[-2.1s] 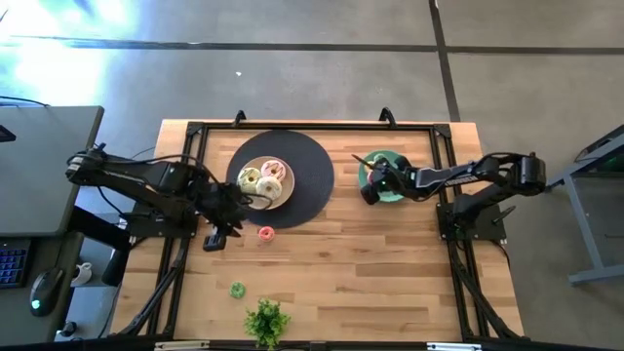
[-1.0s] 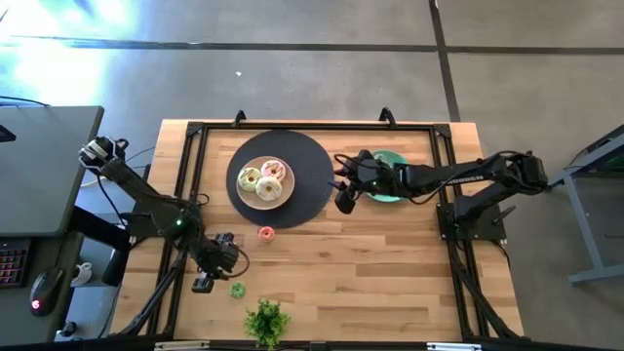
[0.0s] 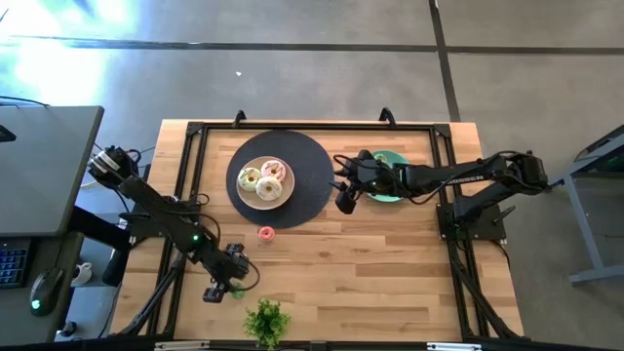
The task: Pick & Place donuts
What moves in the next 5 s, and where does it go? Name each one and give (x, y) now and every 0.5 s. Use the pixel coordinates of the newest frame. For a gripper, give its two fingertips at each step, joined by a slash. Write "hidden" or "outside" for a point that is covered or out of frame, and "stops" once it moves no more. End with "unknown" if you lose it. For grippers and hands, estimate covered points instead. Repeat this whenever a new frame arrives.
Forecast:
small green donut: (237, 290) (237, 290) (240, 291) (267, 263) (293, 237) (306, 240) (304, 240) (308, 242) (311, 243) (313, 244) hidden
robot's left gripper: (240, 279)/(235, 292) (239, 275)/(235, 288) (239, 283)/(239, 285) (265, 260)/(265, 261) (289, 232)/(289, 233) (303, 234)/(303, 234) (300, 234)/(300, 234) (306, 236)/(306, 236) (308, 239)/(308, 239) (307, 235)/(307, 240) (301, 233)/(299, 243)
robot's right gripper: (330, 182)/(334, 174) (326, 196)/(328, 187) (325, 243)/(321, 233) (315, 244)/(312, 236) (315, 242)/(312, 237) (313, 237)/(309, 231) (316, 243)/(312, 237) (314, 246)/(311, 242) (314, 249)/(312, 245) (314, 249)/(314, 248) (332, 213)/(332, 213)

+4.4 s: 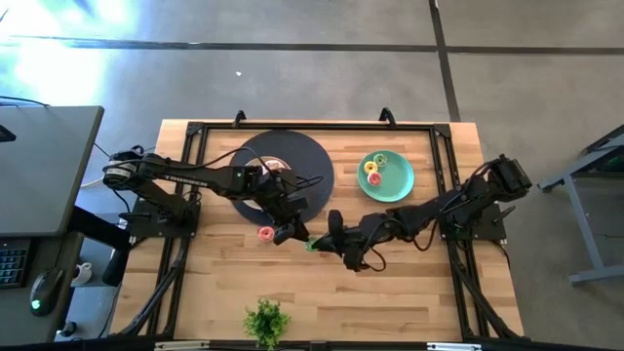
small green donut: (313, 244) hidden hidden hidden hidden hidden hidden (386, 173) stops
robot's left gripper: (308, 237)/(307, 240) (301, 232)/(299, 241) (297, 242)/(294, 252) (295, 240)/(292, 251) (294, 242)/(292, 252) (288, 245)/(285, 255) (277, 244)/(276, 254) (259, 234)/(258, 245) (240, 187)/(242, 200) (238, 179)/(241, 191) (239, 176)/(242, 189)
robot's right gripper: (313, 248)/(313, 248) (326, 224)/(326, 223) (384, 166)/(384, 166) (390, 165)/(390, 165) (394, 162)/(396, 160) (388, 166)/(394, 159) (387, 166)/(395, 156) (313, 192)/(315, 180) (302, 214)/(304, 201) (275, 228)/(276, 218) (272, 232)/(273, 224)

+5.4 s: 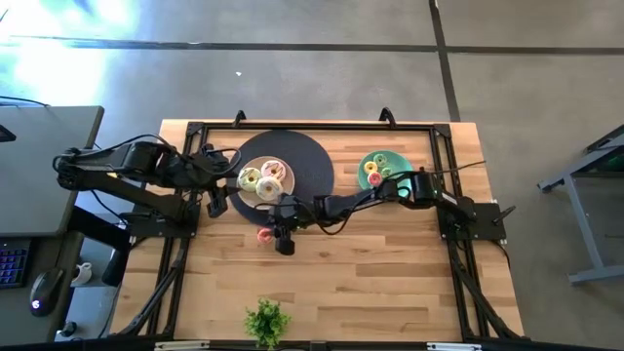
small pink donut: (265, 235) (266, 233) (267, 232) (268, 231) (292, 218) hidden hidden (390, 186) stops
robot's left gripper: (237, 177)/(240, 189) (237, 178)/(240, 190) (237, 179)/(240, 192) (237, 180)/(240, 192) (237, 181)/(240, 193) (238, 181)/(241, 193) (238, 181)/(241, 193) (238, 180)/(240, 192) (213, 169)/(214, 180) (209, 174)/(208, 187) (223, 182)/(222, 194)
robot's right gripper: (265, 234)/(266, 226) (266, 240)/(266, 232) (267, 232)/(269, 224) (270, 229)/(270, 228) (297, 212)/(297, 212) (381, 183)/(381, 183) (390, 189)/(391, 188) (378, 179)/(383, 172) (380, 161)/(385, 153) (387, 175)/(391, 167) (402, 177)/(405, 170)

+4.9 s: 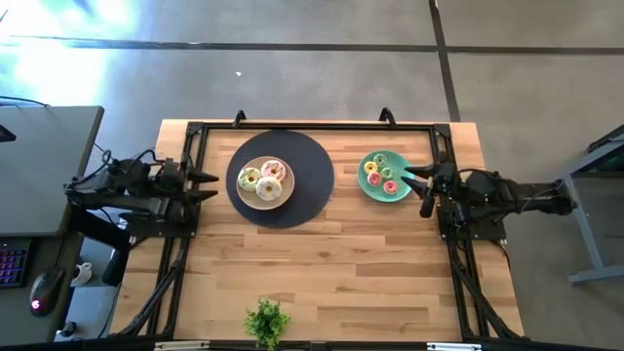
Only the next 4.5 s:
robot's left gripper: (219, 180)/(218, 192) (237, 192)/(236, 204) (247, 202)/(245, 214) (250, 206)/(248, 218) stops
robot's right gripper: (400, 178)/(403, 170) (398, 188)/(400, 180) stops

